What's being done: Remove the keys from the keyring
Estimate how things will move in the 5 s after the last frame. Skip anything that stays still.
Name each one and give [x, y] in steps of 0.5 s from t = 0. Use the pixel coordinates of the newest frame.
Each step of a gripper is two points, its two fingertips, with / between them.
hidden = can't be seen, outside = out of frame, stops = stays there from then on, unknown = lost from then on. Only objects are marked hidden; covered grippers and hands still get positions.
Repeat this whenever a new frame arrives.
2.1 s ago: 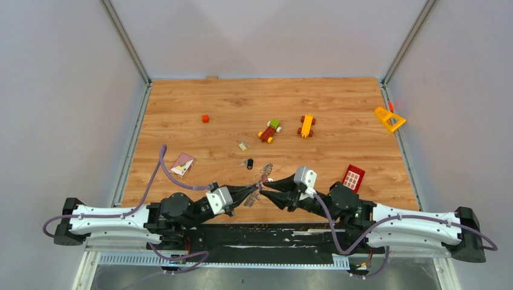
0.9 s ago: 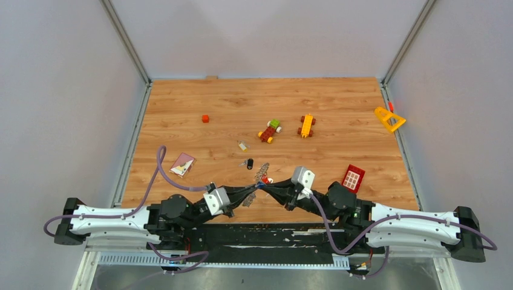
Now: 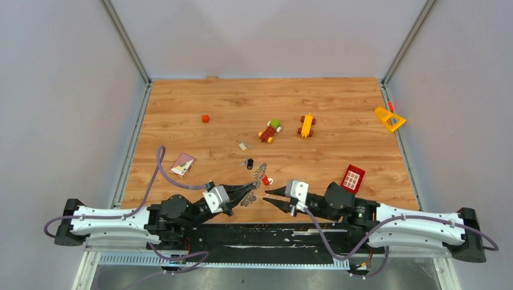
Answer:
large metal keyring: [254, 185] [263, 197] [268, 200] [272, 202] [272, 205] [271, 205] [270, 205] [268, 204] [266, 206] [267, 220] [272, 216]
robot's left gripper: [255, 184]/[255, 184] [260, 200]/[260, 200] [265, 214]/[265, 214] [266, 215]/[266, 215] [265, 215]/[265, 215] [264, 213]/[264, 213] [264, 214]/[264, 214] [263, 211]/[263, 211] [263, 209]/[263, 209] [264, 197]/[266, 207] [272, 205]/[273, 213]
robot's right gripper: [263, 198]/[264, 192] [268, 213]/[268, 209] [268, 218]/[268, 213] [273, 214]/[272, 208] [270, 216]/[269, 211] [267, 216]/[267, 211] [265, 215]/[264, 210] [265, 211]/[265, 210] [265, 211]/[265, 210] [270, 209]/[270, 208] [276, 207]/[276, 206]

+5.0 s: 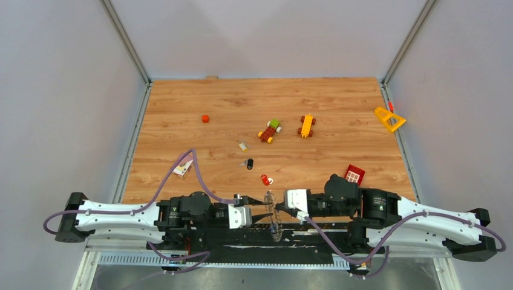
large metal keyring: [273, 215] [272, 212] [275, 215] [272, 214] [269, 213] [266, 212] [267, 212] [266, 211] [265, 209] [253, 199] [242, 187]
blue-headed key: hidden hidden [284, 238] hidden hidden hidden [269, 231] hidden hidden hidden hidden
robot's left gripper: [272, 205]/[273, 213] [274, 206]/[275, 211] [276, 210]/[276, 210] [271, 209]/[271, 209] [269, 209]/[269, 209] [267, 208]/[267, 208] [266, 208]/[266, 208] [266, 208]/[266, 208] [265, 207]/[265, 207] [251, 194]/[251, 194] [235, 171]/[235, 171]
robot's right gripper: [276, 207]/[276, 206] [275, 209]/[275, 208] [277, 210]/[277, 209] [279, 209]/[279, 200] [271, 214]/[271, 207] [270, 212]/[270, 207] [270, 208]/[270, 207] [268, 207]/[268, 206] [269, 204]/[269, 203] [276, 181]/[276, 180] [276, 175]/[284, 169]

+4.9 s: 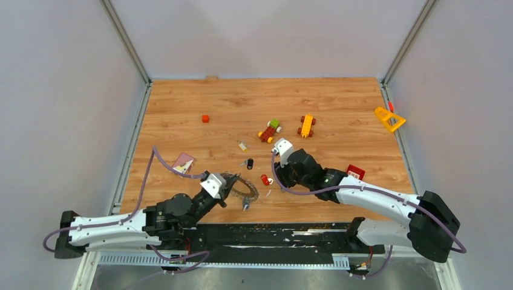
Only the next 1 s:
large metal keyring: [243, 189] [234, 170] [229, 180]
robot's left gripper: [238, 175]/[238, 175] [216, 165]/[221, 166] [196, 170]/[218, 170]
robot's right gripper: [277, 176]/[283, 170] [281, 168]/[296, 161] [286, 176]/[305, 171]

